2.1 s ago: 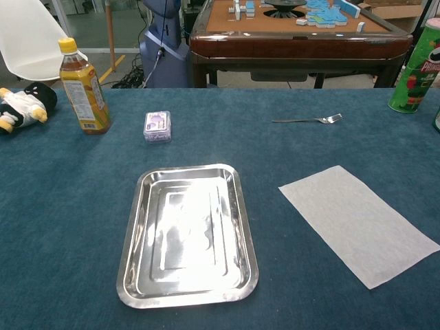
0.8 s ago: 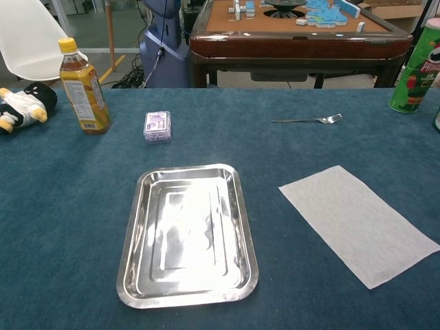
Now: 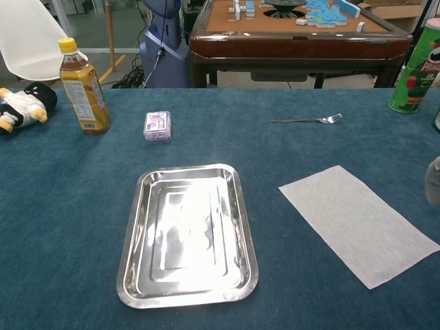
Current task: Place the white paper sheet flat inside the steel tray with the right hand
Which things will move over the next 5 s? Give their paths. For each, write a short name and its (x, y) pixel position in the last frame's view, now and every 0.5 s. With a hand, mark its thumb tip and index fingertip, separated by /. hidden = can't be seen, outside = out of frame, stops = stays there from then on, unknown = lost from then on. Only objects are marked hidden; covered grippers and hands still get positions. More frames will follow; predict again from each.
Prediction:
white paper sheet: (358, 224) (358, 224) (358, 224) (358, 224) (358, 224) (358, 224) (358, 224) (357, 223) (353, 218) (349, 210) (346, 204)
right robot hand: (439, 245)/(435, 206) (421, 263)/(413, 225) (408, 277)/(399, 241) (399, 284)/(381, 242) (392, 288)/(363, 237) (387, 290)/(359, 240) (382, 289)/(354, 240) (377, 287)/(349, 236) (366, 278)/(342, 228) (360, 265)/(345, 232) (357, 253)/(349, 237)

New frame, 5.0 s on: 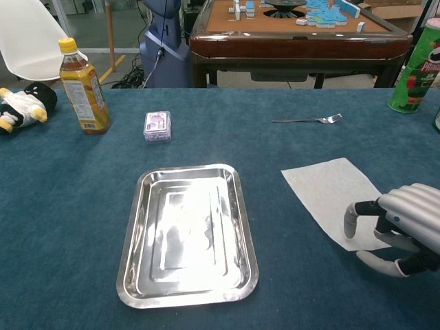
white paper sheet: (346, 204) (344, 200) (346, 186) (352, 173) (345, 149) (327, 131) (307, 106) (284, 93) (250, 105) (213, 124) (205, 133)
right robot hand: (357, 253)/(349, 237) (360, 239)/(355, 235) (368, 198)/(364, 194) (366, 156)/(364, 150) (351, 115)/(349, 109) (333, 75)/(332, 69) (320, 38)/(321, 30) (292, 28)/(294, 21) (248, 50)/(250, 44) (205, 79)/(208, 73) (196, 94)/(199, 88)

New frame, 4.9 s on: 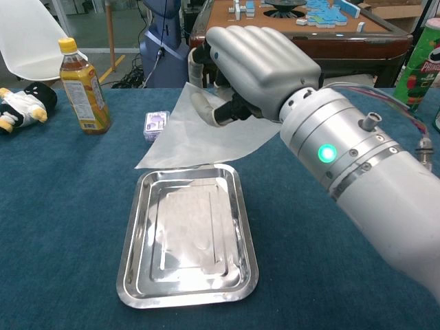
white paper sheet: (203, 133) (212, 132) (213, 138) (208, 148) (202, 168) (197, 183) stops
right robot hand: (193, 94)/(196, 88) (208, 96)/(210, 89) (206, 105)/(210, 100) (198, 120)/(201, 115) (192, 146)/(193, 123) (189, 169)/(185, 115) (201, 146)/(192, 107) (228, 107)/(211, 112) (237, 112)/(222, 133) (231, 137)/(220, 155) (224, 150)/(216, 164)

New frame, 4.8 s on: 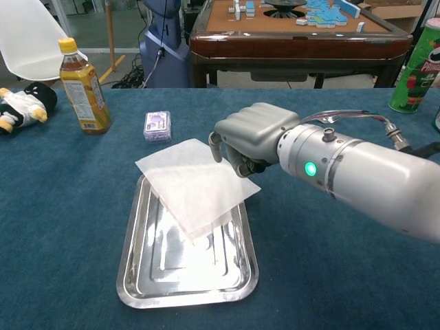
white paper sheet: (197, 183) (197, 183) (197, 183) (194, 186) (191, 186) (192, 198) (192, 208) (192, 216) (191, 221) stops
right robot hand: (228, 146)/(219, 162) (218, 155)/(211, 168) (208, 168)/(203, 178) (208, 176)/(203, 185) (209, 184)/(206, 196) (211, 192)/(207, 206) (214, 195)/(208, 212) (215, 198)/(209, 217) (214, 198)/(206, 219) (208, 177)/(199, 199) (198, 153)/(190, 172)

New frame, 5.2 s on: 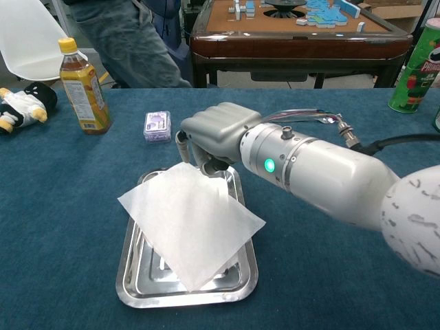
right robot hand: (192, 145)/(186, 162) (182, 159)/(179, 172) (184, 169)/(183, 181) (189, 173)/(187, 184) (196, 176)/(195, 186) (202, 178)/(202, 187) (208, 178)/(208, 188) (212, 172)/(212, 183) (212, 158)/(209, 171) (200, 160)/(191, 178) (194, 189)/(181, 209)

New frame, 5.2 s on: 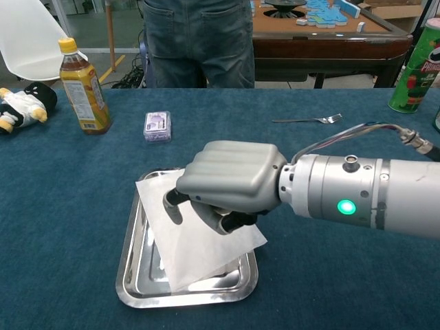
white paper sheet: (198, 221) (198, 221) (198, 221) (198, 222) (197, 224) (195, 227) (191, 231) (188, 232) stops
right robot hand: (192, 202)/(179, 223) (197, 222)/(184, 241) (198, 235)/(187, 253) (203, 245)/(192, 262) (203, 252)/(194, 269) (195, 256)/(187, 272) (188, 261)/(179, 276) (181, 259)/(170, 275) (175, 255)/(164, 272) (171, 254)/(162, 271) (168, 253)/(159, 271)

